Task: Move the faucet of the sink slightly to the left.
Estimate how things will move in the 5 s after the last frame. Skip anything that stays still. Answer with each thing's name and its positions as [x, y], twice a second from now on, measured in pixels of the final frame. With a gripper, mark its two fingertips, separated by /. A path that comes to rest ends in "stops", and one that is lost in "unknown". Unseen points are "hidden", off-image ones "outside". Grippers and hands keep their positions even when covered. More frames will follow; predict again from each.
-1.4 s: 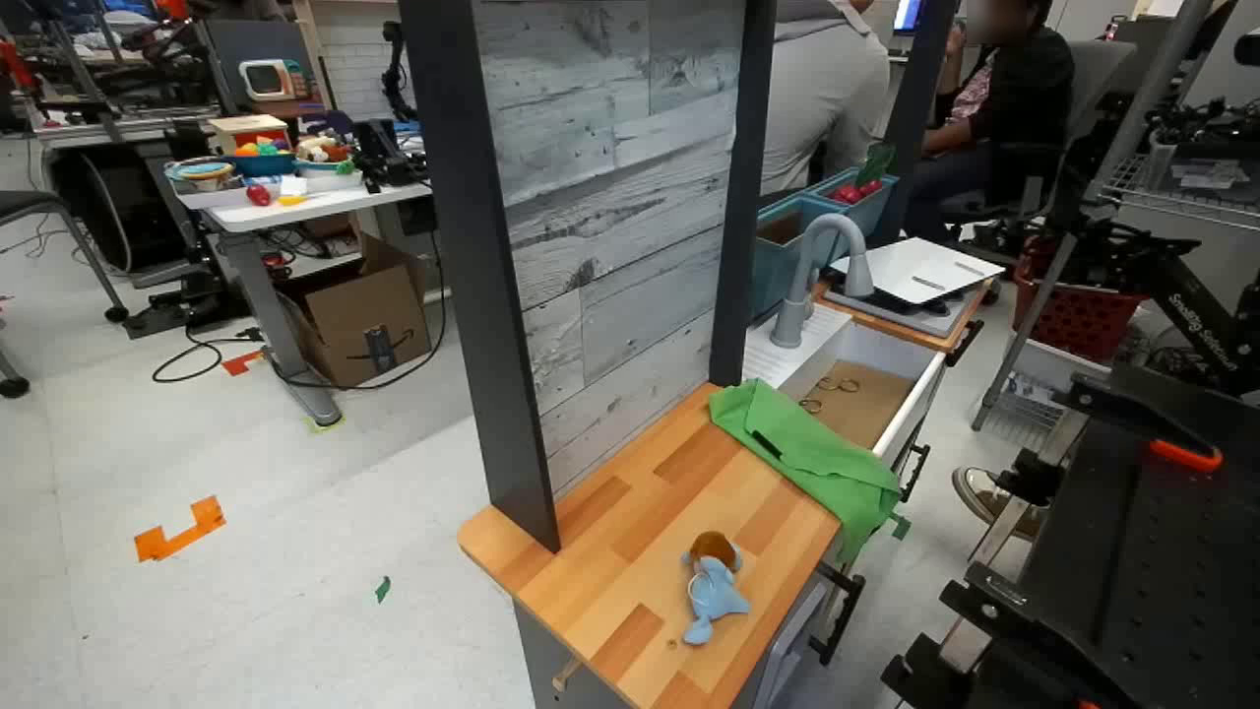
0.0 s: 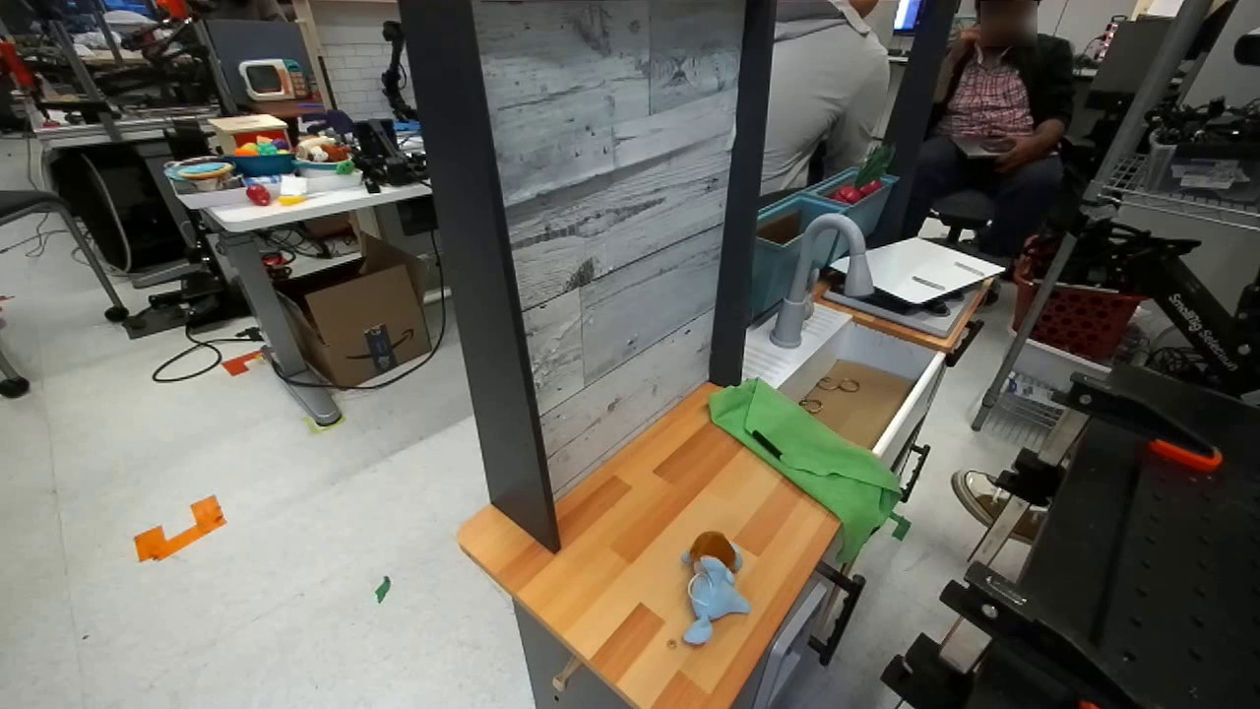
gripper: outside outside [1126, 20]/[1073, 10] [1049, 88]/[996, 90] [989, 153]/[935, 164] [950, 191]/[897, 205] [918, 208]/[867, 225] [893, 218]/[842, 234] [877, 231]/[837, 245] [867, 251]/[854, 255] [864, 253]/[850, 256]

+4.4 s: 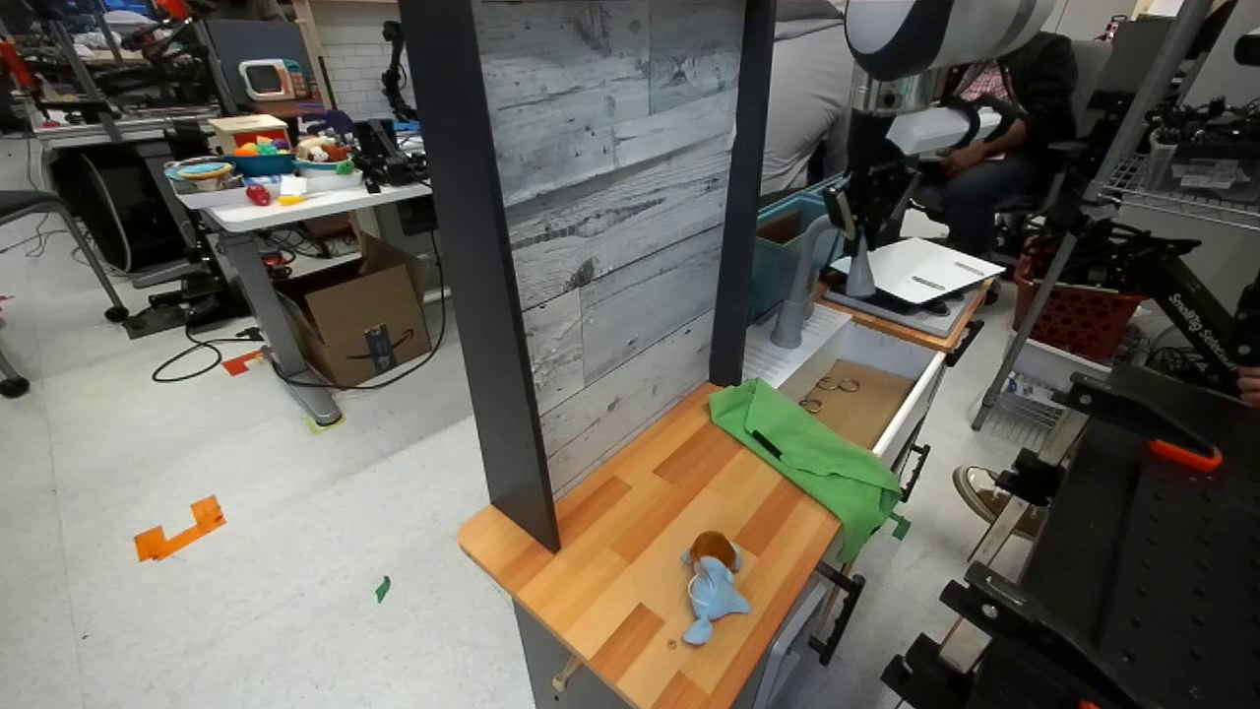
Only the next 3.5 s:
gripper: [869, 248]/[852, 254] [865, 252]/[851, 256] [855, 256]/[839, 257] [841, 258]/[824, 257] [829, 257]/[812, 255] [826, 256]/[809, 254] [826, 227]/[792, 219] [870, 203]/[809, 185]

